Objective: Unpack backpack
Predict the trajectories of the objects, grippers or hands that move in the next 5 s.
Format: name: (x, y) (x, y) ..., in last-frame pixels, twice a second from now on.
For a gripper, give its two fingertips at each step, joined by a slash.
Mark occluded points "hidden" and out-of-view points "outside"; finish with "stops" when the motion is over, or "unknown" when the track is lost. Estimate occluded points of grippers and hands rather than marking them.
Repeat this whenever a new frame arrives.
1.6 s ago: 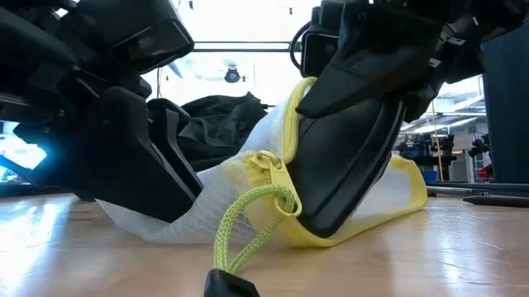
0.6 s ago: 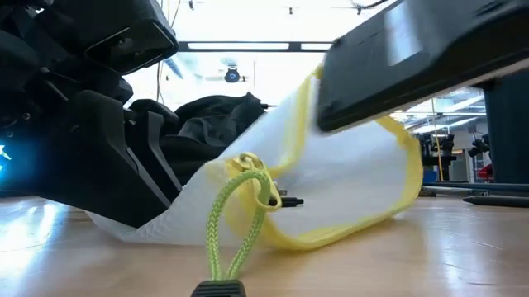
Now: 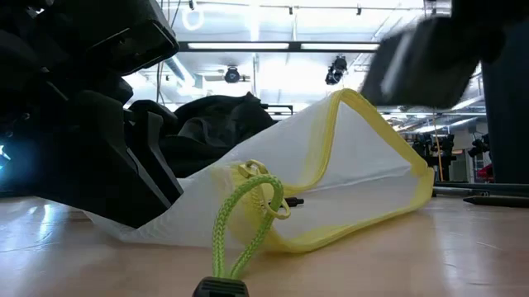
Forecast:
white mesh pouch with yellow zipper: (269, 186) (269, 186) (269, 186) (263, 187) (256, 189) (249, 191) (248, 175) (248, 163) (250, 159) (255, 168) (259, 178)
flat black electronic device: (434, 59) (456, 116) (479, 173) (480, 184) (476, 184) (472, 184) stops
left gripper: (147, 225)/(178, 198) (147, 225)/(178, 198) (147, 225)/(178, 198) (157, 217)/(184, 195) (170, 206)/(193, 191) (183, 196)/(201, 186) (199, 188)/(213, 182) (208, 185)/(221, 179) (213, 184)/(225, 178) (218, 186)/(230, 180) (224, 188)/(235, 181)
right gripper: (471, 54)/(484, 50) (492, 106)/(502, 102) (512, 159)/(521, 155) (466, 168)/(474, 165) (404, 168)/(410, 165) (341, 167)/(346, 165) (306, 155)/(311, 155) (299, 152)/(303, 153) (305, 161)/(311, 161) (325, 171)/(331, 172) (344, 182)/(351, 183)

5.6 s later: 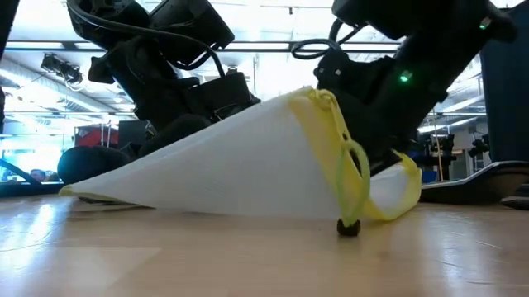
white mesh pouch with yellow zipper: (260, 165) (262, 165) (264, 165) (265, 165) (267, 166) (268, 166) (271, 166) (274, 166) (276, 165) (273, 168) (270, 170)
left gripper: (225, 188)/(236, 181) (226, 189)/(237, 182) (227, 189)/(238, 183) (233, 190)/(244, 184) (243, 191)/(253, 184) (252, 191)/(262, 185) (259, 191)/(269, 185) (263, 189)/(273, 183) stops
right gripper: (318, 188)/(325, 186) (304, 187)/(307, 183) (291, 186)/(288, 179) (292, 186)/(288, 178) (303, 188)/(299, 180) (314, 189)/(310, 181) (310, 189)/(306, 180) (296, 187)/(292, 179) (289, 185)/(285, 177) (306, 182)/(302, 175) (324, 179)/(320, 172)

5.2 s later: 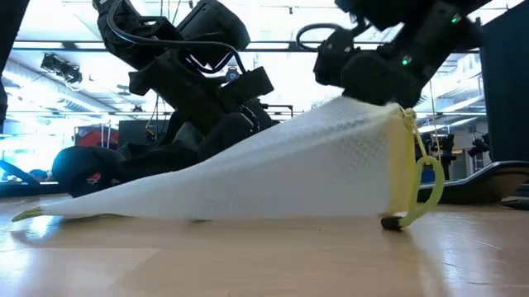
white mesh pouch with yellow zipper: (269, 171) (238, 176) (220, 182) (224, 184) (226, 183) (227, 181) (234, 175) (242, 172) (247, 177) (250, 183) (252, 189)
left gripper: (266, 188)/(276, 182) (255, 187)/(265, 181) (246, 181)/(257, 176) (243, 174)/(254, 169) (248, 185)/(258, 180) (252, 196)/(262, 191) stops
right gripper: (331, 177)/(326, 172) (333, 186)/(329, 180) (329, 196)/(324, 190) (321, 198)/(316, 192) (317, 197)/(311, 191) (312, 196)/(306, 190) (300, 194)/(292, 188) (286, 195)/(277, 189) (278, 197)/(271, 191) (272, 199)/(266, 193) (301, 183)/(290, 180)

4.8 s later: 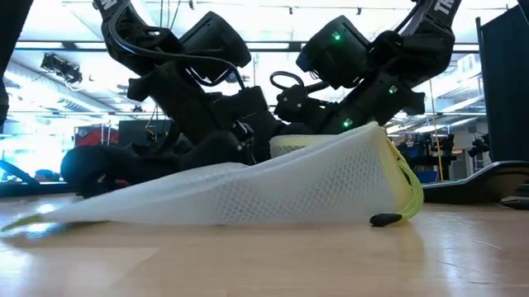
white mesh pouch with yellow zipper: (252, 186) (252, 194) (252, 201) (252, 204) (252, 205) (252, 205) (250, 206) (221, 207) (180, 211) (158, 214) (153, 215)
small white box: hidden hidden (493, 85) (494, 107) (496, 144) (498, 181) (499, 196) stops
left gripper: (255, 196)/(264, 191) (254, 197)/(264, 193) (254, 198)/(264, 194) (254, 199)/(264, 195) (254, 199)/(264, 195) (254, 199)/(264, 195) (252, 199)/(262, 195) (225, 200)/(236, 196) (208, 202)/(220, 197) (200, 204)/(212, 199) (188, 206)/(200, 201)
right gripper: (269, 200)/(263, 194) (350, 159)/(331, 159) (432, 119)/(399, 124) (469, 114)/(430, 117) (478, 134)/(438, 130) (486, 153)/(445, 143) (447, 178)/(417, 169) (389, 186)/(374, 180) (354, 187)/(344, 181) (338, 191)/(329, 184) (333, 193)/(325, 185)

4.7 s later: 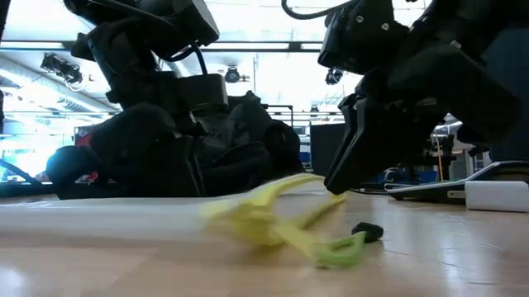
white mesh pouch with yellow zipper: (153, 214) (153, 215) (153, 215) (158, 213) (175, 201) (185, 196) (193, 206) (222, 194) (233, 183) (231, 165) (219, 172)
left gripper: (194, 205)/(207, 200) (183, 206)/(196, 201) (172, 206)/(185, 201) (175, 205)/(188, 200) (194, 202)/(207, 197) (203, 200)/(215, 195) (206, 199)/(218, 194) (215, 196)/(227, 191) (222, 195)/(234, 190) stops
right gripper: (334, 193)/(326, 185) (332, 194)/(324, 186) (330, 194)/(322, 187) (324, 192)/(317, 185) (321, 170)/(315, 164) (338, 163)/(331, 157) (333, 188)/(326, 182) (296, 188)/(288, 182) (274, 196)/(266, 190) (240, 198)/(231, 191) (222, 202)/(215, 196)

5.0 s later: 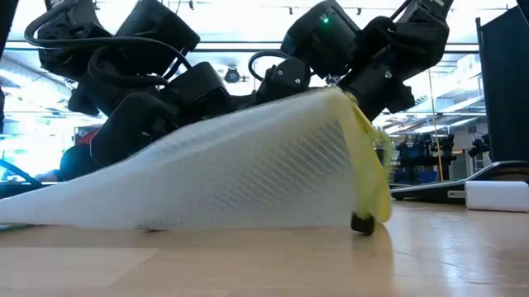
white mesh pouch with yellow zipper: (219, 172) (211, 169) (227, 186) (223, 214) (223, 214) (223, 219) stops
black pen: hidden hidden hidden hidden (423, 144) (443, 146) hidden hidden hidden hidden hidden
left gripper: (222, 195)/(233, 190) (225, 198)/(236, 193) (228, 199)/(240, 194) (230, 200)/(241, 195) (230, 201)/(241, 196) (233, 205)/(243, 200) (233, 205)/(243, 200) (258, 156)/(267, 150) (260, 127)/(269, 122) (245, 124)/(254, 119) (228, 138)/(238, 133)
right gripper: (222, 202)/(215, 196) (227, 202)/(223, 196) (306, 194)/(301, 188) (392, 169)/(386, 165) (465, 131)/(458, 128) (490, 134)/(484, 130) (463, 120)/(441, 123) (379, 115)/(370, 111) (341, 109)/(336, 102) (340, 101)/(336, 93) (351, 91)/(349, 78)

